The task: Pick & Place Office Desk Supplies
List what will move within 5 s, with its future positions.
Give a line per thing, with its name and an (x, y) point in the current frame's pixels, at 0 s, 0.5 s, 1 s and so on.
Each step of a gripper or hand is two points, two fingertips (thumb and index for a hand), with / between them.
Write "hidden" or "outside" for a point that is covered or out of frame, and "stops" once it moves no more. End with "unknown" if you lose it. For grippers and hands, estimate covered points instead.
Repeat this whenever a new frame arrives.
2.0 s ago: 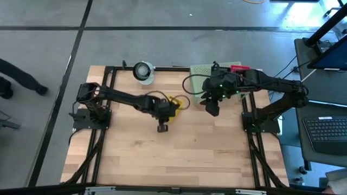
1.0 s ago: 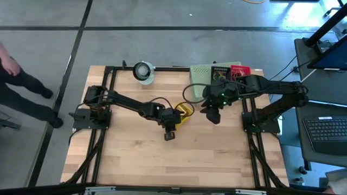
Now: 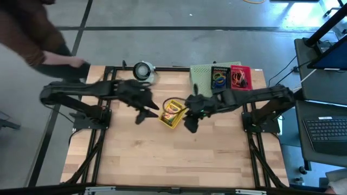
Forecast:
yellow basket with crayon box: (172, 114) (172, 113) (172, 113) (171, 112) (170, 112) (170, 112) (170, 115) (171, 117) (175, 115) (180, 104) (187, 92)
hand on the left: (84, 60)/(86, 65) (83, 56)/(83, 61) (81, 51)/(81, 56) (52, 89)/(51, 94) (23, 126)/(21, 133) outside outside outside outside outside outside
hand on the right: (48, 3)/(53, 3) (77, 19)/(81, 21) (106, 35)/(110, 39) outside outside outside outside outside outside outside outside
robot's left gripper: (160, 104)/(160, 110) (145, 97)/(145, 103) (144, 96)/(144, 102) (141, 94)/(141, 100) (137, 93)/(137, 99) (137, 95)/(137, 100) (137, 97)/(137, 103) (135, 97)/(135, 103) (134, 96)/(134, 102) stops
robot's right gripper: (184, 119)/(187, 114) (170, 131)/(173, 127) (168, 129)/(171, 125) (167, 129)/(169, 126) (168, 128)/(169, 126) (169, 125)/(169, 125) (171, 131)/(171, 131) (172, 130)/(172, 130) (174, 129)/(174, 129) (182, 118)/(182, 118) (189, 107)/(189, 107)

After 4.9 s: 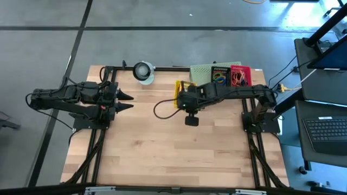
yellow basket with crayon box: (185, 95) (192, 82) (197, 73) (198, 75) (200, 78) (201, 80) (201, 80) (201, 80) stops
robot's left gripper: (134, 94)/(135, 100) (133, 92)/(135, 97) (133, 89)/(135, 94) (132, 87)/(134, 92) stops
robot's right gripper: (186, 109)/(186, 109) (195, 95)/(195, 95) (199, 86)/(199, 86) (200, 87)/(200, 87) (201, 91)/(201, 91) (205, 94)/(205, 94) (204, 94)/(204, 94) (204, 95)/(204, 94) (205, 97)/(205, 94) (206, 98)/(207, 93) (203, 97)/(204, 92)

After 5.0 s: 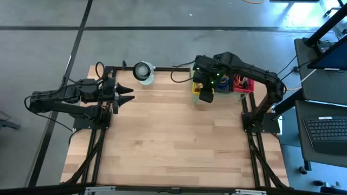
robot's left gripper: (133, 86)/(135, 92) (123, 86)/(123, 92) (120, 86)/(121, 92) (129, 92)/(130, 97) (126, 88)/(127, 93) stops
robot's right gripper: (203, 97)/(204, 92) (202, 83)/(203, 78) (201, 101)/(202, 97) (198, 116)/(198, 112) (199, 120)/(199, 117) (196, 115)/(195, 112) (195, 117)/(195, 115) (195, 109)/(195, 107) (196, 108)/(197, 106) (212, 105)/(212, 103) (223, 109)/(222, 107)

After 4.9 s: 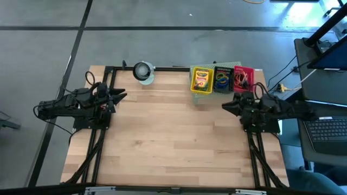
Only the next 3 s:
robot's left gripper: (124, 87)/(126, 90) (124, 87)/(126, 91) (128, 93)/(129, 96) (134, 98)/(135, 102) stops
robot's right gripper: (222, 107)/(222, 105) (222, 113)/(221, 111) (219, 115)/(218, 113) (219, 117)/(218, 115) (220, 120)/(219, 118) stops

